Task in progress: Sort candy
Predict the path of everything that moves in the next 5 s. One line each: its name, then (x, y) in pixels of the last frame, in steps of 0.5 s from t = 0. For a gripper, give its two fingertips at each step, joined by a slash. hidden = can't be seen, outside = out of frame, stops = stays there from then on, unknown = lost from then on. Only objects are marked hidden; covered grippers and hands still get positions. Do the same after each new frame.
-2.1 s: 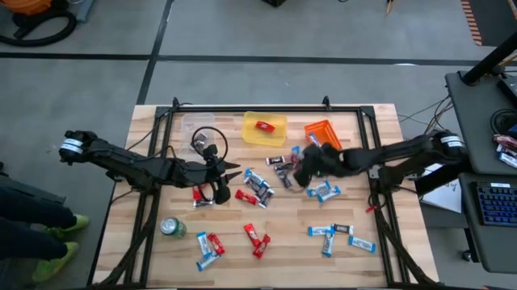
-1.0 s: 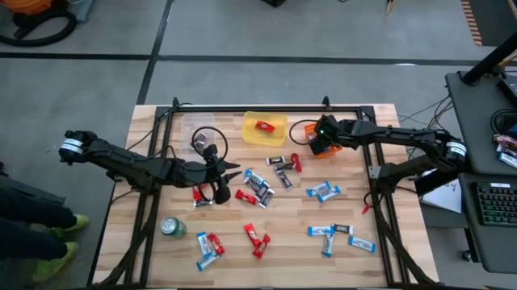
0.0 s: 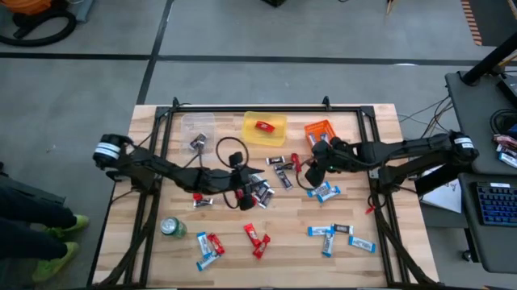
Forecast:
robot's left gripper: (265, 172)/(267, 179) (282, 168)/(284, 176) (287, 162)/(289, 170) (284, 163)/(286, 168) (283, 167)/(283, 167) (284, 167)/(284, 168) (276, 159)/(276, 160) (280, 163)/(280, 164) (280, 171)/(281, 172) (280, 172)/(281, 177) (282, 171)/(281, 177)

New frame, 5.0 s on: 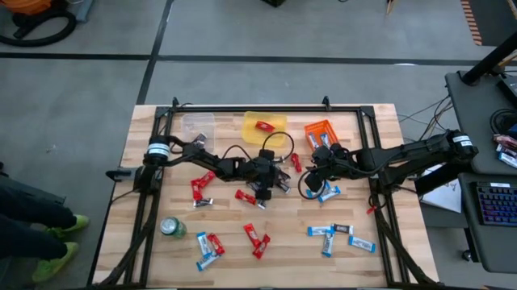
dark brown candy bar: (281, 175) (282, 171) (282, 168) hidden hidden (196, 130) hidden hidden (196, 130) stops
robot's left gripper: (282, 171)/(281, 177) (281, 173)/(281, 173) (284, 171)/(284, 171) (235, 133)/(235, 133) (199, 123)/(199, 123) (197, 123)/(198, 124) (198, 122)/(202, 125) (230, 140)/(232, 143) (234, 148)/(237, 152) (238, 148)/(240, 152) (244, 154)/(247, 158)
robot's right gripper: (307, 168)/(311, 163) (307, 168)/(311, 163) (308, 169)/(312, 164) (308, 169)/(312, 164) (308, 169)/(312, 164) (308, 171)/(312, 165) (307, 169)/(312, 164) (300, 169)/(305, 165) (295, 166)/(300, 162) (295, 169)/(300, 165) (297, 169)/(298, 169)

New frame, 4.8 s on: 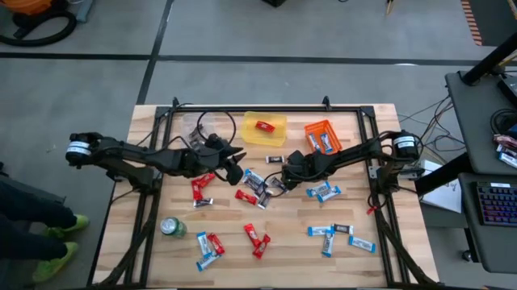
red candy bar: hidden hidden (275, 147) (274, 140) (273, 133) (273, 134) (273, 136) stops
red candy bar: (207, 178) (207, 178) hidden hidden hidden hidden hidden hidden hidden hidden (233, 172)
robot's left gripper: (243, 150)/(246, 153) (248, 166)/(250, 170) (247, 169)/(249, 174) (244, 175)/(245, 179) (237, 178)/(239, 181) (232, 178)/(234, 182) (223, 180)/(228, 186) (202, 180)/(208, 186) (201, 180)/(206, 185) (204, 183)/(204, 183) (227, 172)/(227, 172)
robot's right gripper: (297, 169)/(299, 167) (297, 167)/(297, 166) (282, 150)/(282, 149) (272, 133)/(272, 132) (273, 129)/(274, 125) (272, 134)/(274, 127) (273, 154)/(273, 148) (272, 158)/(273, 151) (274, 159)/(275, 153) (278, 162)/(279, 156) (288, 167)/(288, 160)

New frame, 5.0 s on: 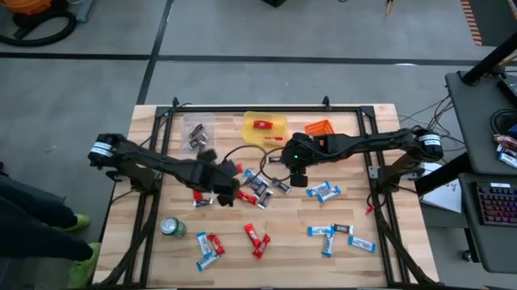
red candy bar: (233, 172) (259, 129) (259, 128) (259, 127) (257, 128) (254, 135) stops
robot's left gripper: (227, 172)/(227, 172) (251, 132)/(251, 132) (249, 120)/(249, 120) (252, 124)/(252, 125) (252, 123)/(252, 127) (253, 130)/(254, 137) (254, 167)/(253, 174) (252, 185)/(251, 193) stops
robot's right gripper: (288, 167)/(288, 160) (297, 176)/(297, 169) (298, 181)/(299, 174) (297, 181)/(298, 174) (296, 181)/(297, 174) (296, 181)/(297, 174) (307, 184)/(308, 177) (316, 192)/(316, 184) (315, 195)/(315, 186) (312, 194)/(312, 190) (307, 189)/(307, 189)

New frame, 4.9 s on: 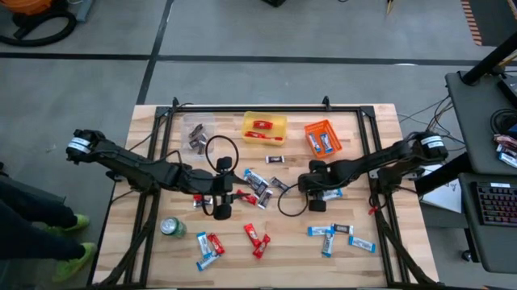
blue candy bar: hidden (302, 157) (309, 149) (317, 142) stops
red candy bar: (246, 197) (246, 197) (246, 197) (246, 197) (246, 197) (246, 197) (246, 197) (246, 196) (250, 188) (258, 166) (265, 135)
robot's left gripper: (250, 185)/(250, 194) (251, 185)/(251, 193) (252, 184)/(252, 193) (252, 184)/(252, 193) (248, 187)/(249, 196) (247, 191)/(247, 203) (245, 191)/(245, 203) (245, 194)/(244, 202) (245, 193)/(245, 195) (255, 151)/(255, 154) (266, 125)/(267, 128)
robot's right gripper: (308, 190)/(308, 189) (306, 156)/(306, 156) (324, 129)/(324, 129) (320, 133)/(324, 130) (312, 136)/(316, 132) (305, 154)/(309, 149) (304, 162)/(307, 157) stops

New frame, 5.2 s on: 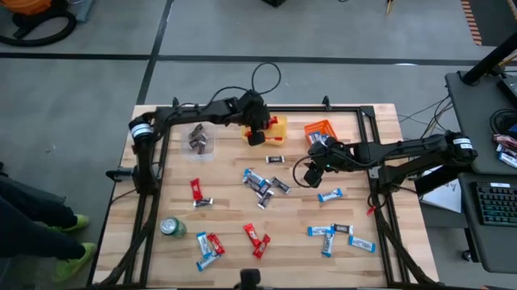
red candy bar: (268, 122) (266, 127) (264, 131) stops
dark brown candy bar: (280, 185) (280, 185) (280, 185) (280, 185) (280, 185) (279, 185) (278, 186) (276, 188) (273, 191) stops
robot's left gripper: (265, 122)/(265, 125) (263, 121)/(264, 128) (264, 134)/(265, 142) (256, 161)/(257, 169) (250, 169)/(251, 178) (253, 170)/(254, 179) (255, 174)/(256, 183) (257, 174)/(257, 183) (260, 179)/(259, 189) (260, 189)/(258, 199) (262, 188)/(259, 197)
robot's right gripper: (305, 164)/(309, 159) (302, 165)/(305, 160) (296, 175)/(298, 169) (295, 186)/(296, 178) (286, 192)/(288, 184) (280, 193)/(283, 184) (280, 190)/(281, 186) (277, 188)/(278, 186) (276, 190)/(276, 190) stops

